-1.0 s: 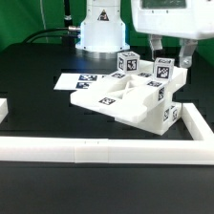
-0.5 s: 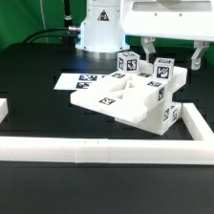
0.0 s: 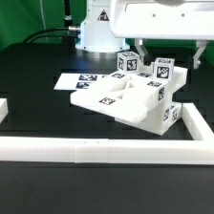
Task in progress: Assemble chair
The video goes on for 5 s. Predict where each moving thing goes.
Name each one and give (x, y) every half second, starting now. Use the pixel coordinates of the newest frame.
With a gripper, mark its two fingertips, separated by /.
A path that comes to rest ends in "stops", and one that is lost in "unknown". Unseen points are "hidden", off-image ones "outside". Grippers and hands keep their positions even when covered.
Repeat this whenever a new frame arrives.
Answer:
white cube nut with markers: (164, 69) (166, 69) (166, 69) (167, 69) (168, 69) (170, 68) (170, 68) (171, 68) (170, 68) stops
white chair assembly: (138, 96) (140, 97) (141, 97) (142, 97) (143, 97) (144, 96) stops
gripper: (150, 65)/(189, 67) (159, 66)/(178, 67) (161, 65)/(177, 67) (164, 65)/(176, 67) (168, 65)/(173, 68) (169, 65)/(174, 69) (166, 62)/(186, 69) (161, 61)/(196, 66) (151, 64)/(190, 66) (158, 65)/(182, 66) (161, 65)/(178, 66)

